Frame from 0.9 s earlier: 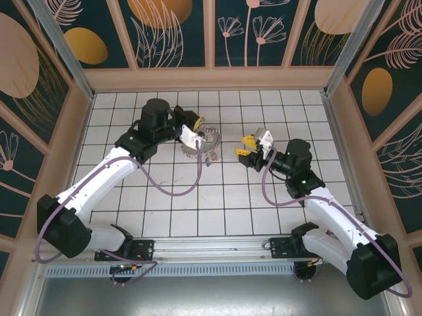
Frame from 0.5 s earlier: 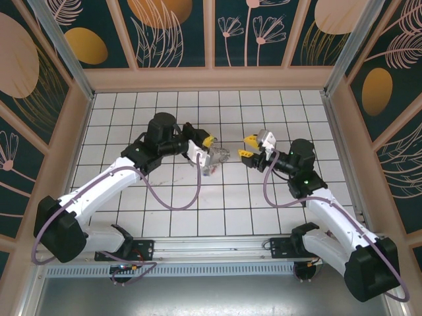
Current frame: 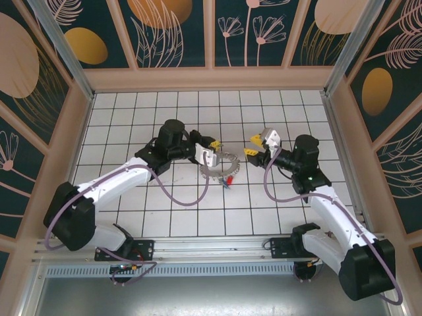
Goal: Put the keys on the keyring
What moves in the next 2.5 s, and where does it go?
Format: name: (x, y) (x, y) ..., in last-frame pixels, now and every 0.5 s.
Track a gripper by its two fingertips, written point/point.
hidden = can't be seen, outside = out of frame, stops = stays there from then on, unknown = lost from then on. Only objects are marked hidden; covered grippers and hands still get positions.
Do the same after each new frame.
metal keyring disc with keys: (220, 167) (206, 158) (197, 155) stops
robot's left gripper: (218, 144)/(218, 145) (192, 144)/(192, 145) (173, 137)/(174, 144) (138, 108)/(158, 124) (118, 155)/(142, 155) (115, 147)/(138, 144)
robot's right gripper: (244, 149)/(250, 140) (243, 150)/(249, 141) (244, 150)/(250, 140) (278, 129)/(303, 122) (283, 146)/(307, 147) (281, 147)/(303, 148)

